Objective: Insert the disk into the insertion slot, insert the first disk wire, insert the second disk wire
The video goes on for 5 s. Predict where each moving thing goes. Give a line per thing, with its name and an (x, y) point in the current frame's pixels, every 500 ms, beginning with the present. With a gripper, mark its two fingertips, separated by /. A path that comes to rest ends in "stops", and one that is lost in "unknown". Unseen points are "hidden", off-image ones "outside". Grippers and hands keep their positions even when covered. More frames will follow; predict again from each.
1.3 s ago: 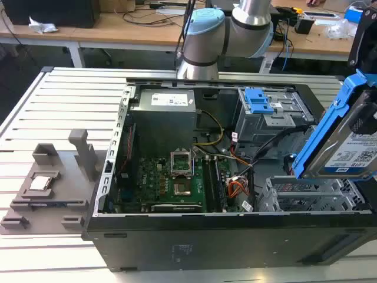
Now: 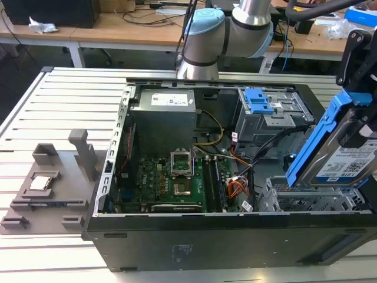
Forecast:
hard disk in blue caddy: (341, 144) (339, 146) (338, 148) (336, 151) (335, 152) (335, 152) (336, 152) (336, 152) (330, 152) (326, 150) (323, 148)
gripper: (338, 126)/(349, 142) (336, 130)/(347, 145) (333, 133)/(344, 149) (332, 135)/(342, 151) (330, 137)/(341, 153) (329, 139)/(339, 155) (327, 141)/(337, 157) (330, 136)/(341, 151) (325, 136)/(335, 151) (321, 133)/(331, 148) (318, 132)/(327, 147)

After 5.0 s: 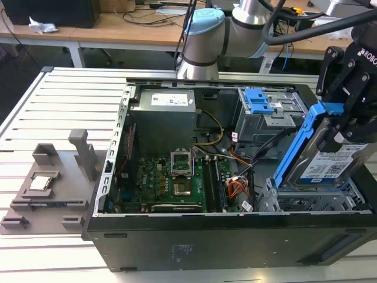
hard disk in blue caddy: (323, 148) (321, 151) (319, 154) (317, 158) (314, 161) (313, 163) (312, 165) (312, 167) (308, 175) (300, 194) (299, 198)
gripper: (318, 132)/(327, 147) (316, 134)/(325, 149) (314, 138)/(322, 153) (310, 144)/(318, 159) (309, 146)/(317, 161) (308, 148)/(315, 163) (306, 150)/(314, 165) (305, 153)/(312, 167) stops

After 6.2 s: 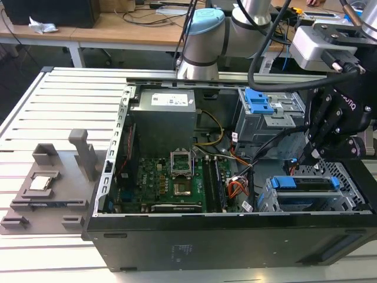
gripper: (308, 160)/(308, 160) (312, 157)/(313, 158) (317, 159)/(317, 159) (315, 163)/(315, 163) (314, 166)/(314, 166) (315, 168)/(315, 169) (318, 170)/(318, 171) (318, 170)/(318, 171) (318, 170)/(318, 171) (317, 168)/(320, 173) (316, 165)/(321, 176)

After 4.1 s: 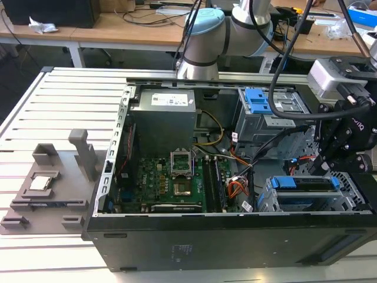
gripper: (318, 170)/(318, 171) (316, 167)/(320, 174) (316, 166)/(321, 176) (315, 166)/(323, 177) (317, 165)/(325, 176) (323, 163)/(331, 173) (328, 158)/(336, 168) (329, 157)/(337, 166) (328, 155)/(336, 165) (327, 153)/(336, 162) (325, 149)/(334, 158)

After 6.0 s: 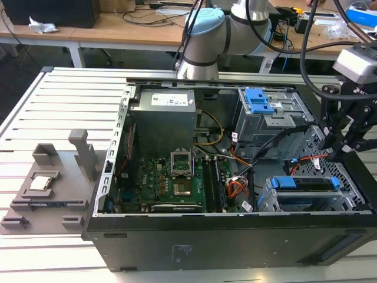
red and orange disk power wire: (309, 159) (309, 159) (309, 159) (309, 159) (309, 158) (309, 158) (309, 157) (310, 163) (310, 167) stops
gripper: (327, 147)/(337, 155) (330, 150)/(340, 158) (332, 152)/(341, 160) (332, 152)/(341, 160) (335, 155)/(338, 158) (335, 155)/(338, 158) (334, 154)/(337, 157) (333, 164)/(337, 167) (336, 175)/(340, 178) stops

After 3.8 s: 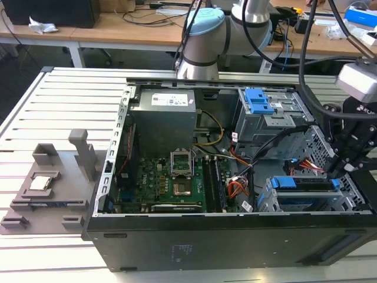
gripper: (335, 172)/(339, 175) (337, 177)/(341, 181) (337, 177)/(341, 181) (337, 177)/(340, 181) (335, 177)/(338, 181) (333, 176)/(336, 180) (332, 175)/(334, 179) (332, 175)/(334, 179) (326, 166)/(327, 170) (323, 166)/(324, 170) (322, 168)/(324, 172)

